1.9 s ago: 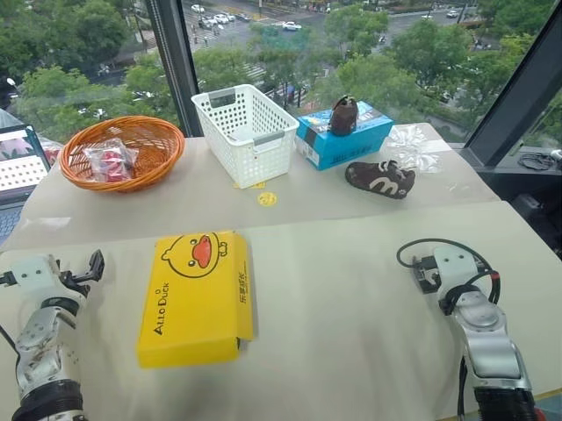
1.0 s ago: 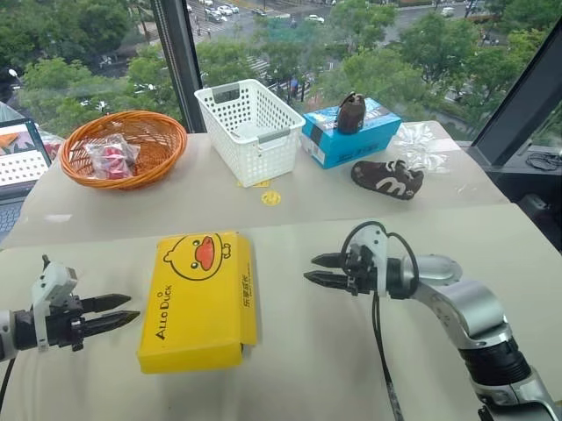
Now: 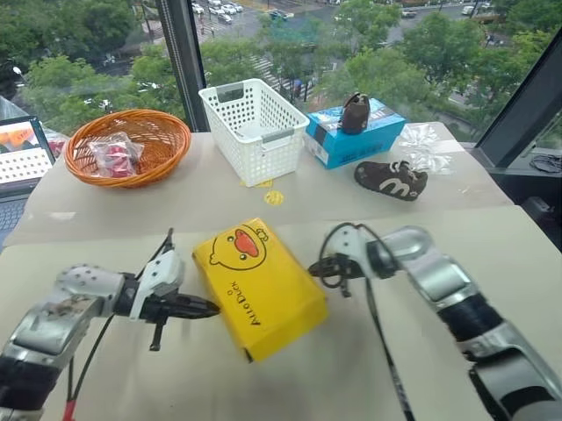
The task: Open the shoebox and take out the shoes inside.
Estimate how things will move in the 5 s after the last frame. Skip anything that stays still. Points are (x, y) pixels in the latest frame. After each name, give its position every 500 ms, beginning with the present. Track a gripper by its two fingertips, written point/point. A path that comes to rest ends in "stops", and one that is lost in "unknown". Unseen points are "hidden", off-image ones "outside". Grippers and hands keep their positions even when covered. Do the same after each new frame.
yellow shoebox: (260, 288) (268, 277) (275, 271) (271, 272) (270, 272) (257, 272) (258, 273) (251, 273) (242, 267) (214, 257) (182, 258)
left gripper: (220, 308)/(219, 311) (223, 286)/(222, 289) (230, 270)/(229, 273) (197, 262)/(197, 265) (159, 286)/(158, 288) (156, 293)/(155, 297) (154, 290)/(154, 293) (156, 283)/(156, 286) (159, 286)/(158, 290) (110, 295)/(110, 298) (86, 299)/(86, 303)
right gripper: (308, 271)/(309, 268) (318, 275)/(319, 272) (319, 275)/(320, 273) (315, 279)/(316, 276) (312, 275)/(312, 272) (283, 247)/(284, 244) (308, 248)/(308, 245) (289, 281)/(289, 278) (277, 270)/(278, 266) (188, 216)/(189, 213) (179, 237)/(180, 235)

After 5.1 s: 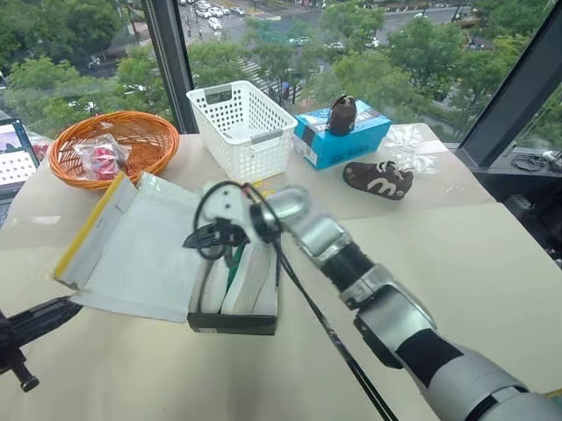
yellow shoebox: (176, 259) (169, 257) (186, 269) (197, 275) (199, 275) (202, 274) (198, 269) (190, 261) (192, 255) (204, 247) (198, 243)
green shoe with white sole: (247, 277) (236, 279) (237, 278) (238, 277) (240, 278) (241, 278) (236, 274) (228, 260) (235, 247) (247, 241) (247, 228)
green shoe with white sole: (222, 274) (212, 275) (214, 273) (216, 273) (219, 271) (222, 270) (219, 265) (207, 253) (206, 244) (219, 242) (215, 238)
left gripper: (83, 300)/(83, 304) (48, 286)/(48, 290) (110, 290)/(110, 294) (151, 287)/(151, 292) (157, 282)/(157, 286) (163, 277)/(163, 280) (154, 276)/(154, 280) (154, 275)/(154, 279) (157, 273)/(157, 276) (158, 270)/(157, 273) (158, 266)/(157, 269)
right gripper: (183, 246)/(184, 243) (227, 239)/(227, 237) (231, 241)/(232, 238) (242, 245)/(244, 242) (234, 260)/(246, 262) (227, 274)/(247, 281) (228, 273)/(244, 280) (227, 264)/(237, 271) (235, 251)/(243, 261) (248, 247)/(252, 253) (249, 237)/(252, 242)

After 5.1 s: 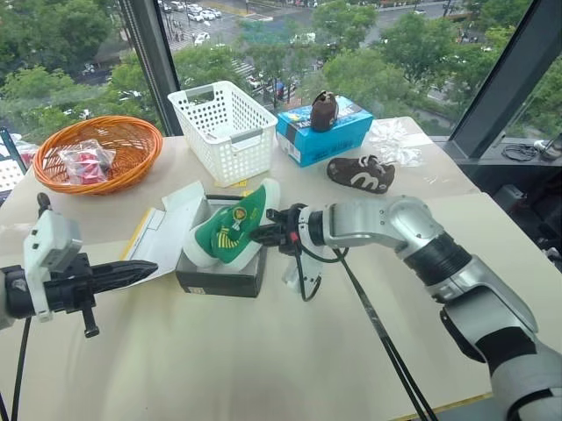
yellow shoebox: (196, 243) (196, 243) (202, 242) (197, 243) (197, 243) (197, 243) (197, 243) (196, 243) (195, 245) (200, 247) (197, 255)
green shoe with white sole: (247, 225) (253, 221) (327, 171) (358, 226) (358, 239) (358, 239) (358, 239) (358, 239) (358, 239) hidden (358, 239)
green shoe with white sole: (213, 238) (220, 246) (231, 246) (226, 246) (226, 246) (226, 246) (226, 247) (227, 247) (224, 244) (228, 237) (220, 198)
left gripper: (158, 265)/(157, 268) (162, 266)/(161, 269) (164, 266)/(164, 270) (169, 265)/(168, 269) stops
right gripper: (249, 234)/(251, 239) (256, 226)/(262, 232) (321, 177)/(323, 191) (349, 230)/(351, 240) (330, 225)/(335, 243) (248, 184)/(265, 229) (220, 227)/(254, 256) (232, 252)/(251, 268) (237, 246)/(250, 258) (228, 225)/(238, 237) (224, 187)/(228, 201)

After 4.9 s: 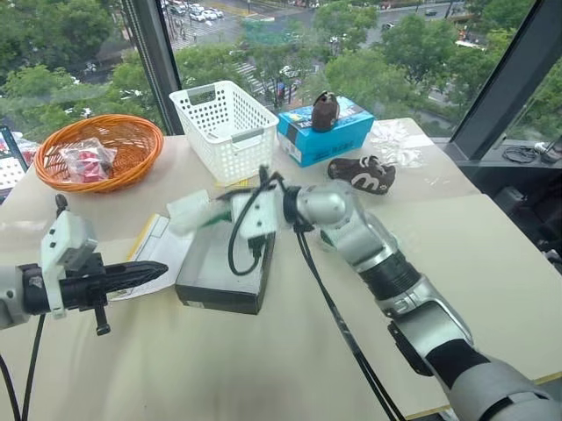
yellow shoebox: (197, 254) (199, 255) (199, 255) (199, 255) (200, 255) (202, 255) (202, 255) (196, 257) (213, 256) (207, 258) (205, 258)
green shoe with white sole: (358, 239) (358, 239) (358, 239) (356, 237) (355, 237) (358, 239) (357, 239) (357, 236) (379, 243) (373, 241) (371, 240)
green shoe with white sole: (212, 213) (251, 139) (383, 152) (376, 233) (379, 279) (378, 296) (385, 272) (385, 259) (423, 275) (421, 273) (419, 271)
left gripper: (169, 267)/(168, 270) (172, 265)/(172, 268) (179, 268)/(178, 271) (183, 268)/(183, 271) (186, 269)/(186, 272) (188, 271)/(187, 275) (188, 270)/(187, 274) (188, 269)/(187, 273) (188, 270)/(187, 274) (188, 268)/(187, 272) (161, 242)/(160, 246)
right gripper: (216, 199)/(220, 214) (255, 140)/(258, 147) (384, 147)/(384, 154) (379, 227)/(379, 233) (387, 272)/(385, 278) (385, 287)/(384, 292) (393, 265)/(391, 269) (390, 237)/(389, 242) (427, 260)/(425, 266) (435, 230)/(446, 253) (432, 211)/(456, 223)

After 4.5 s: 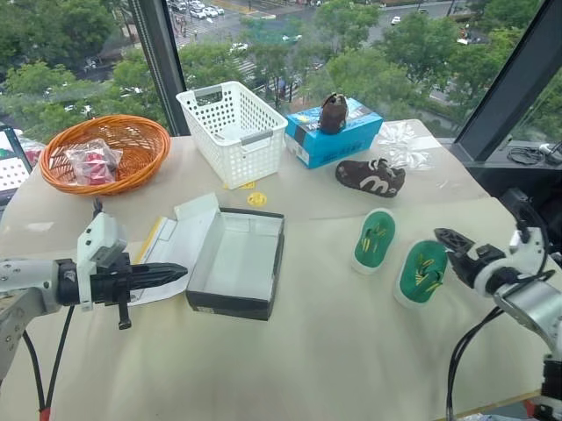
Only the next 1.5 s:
left gripper: (188, 268)/(187, 272) (161, 242)/(160, 246) (134, 216)/(133, 220) (95, 234)/(95, 238)
right gripper: (435, 230)/(446, 253) (432, 211)/(456, 223) (429, 192)/(465, 193) (392, 230)/(419, 231)

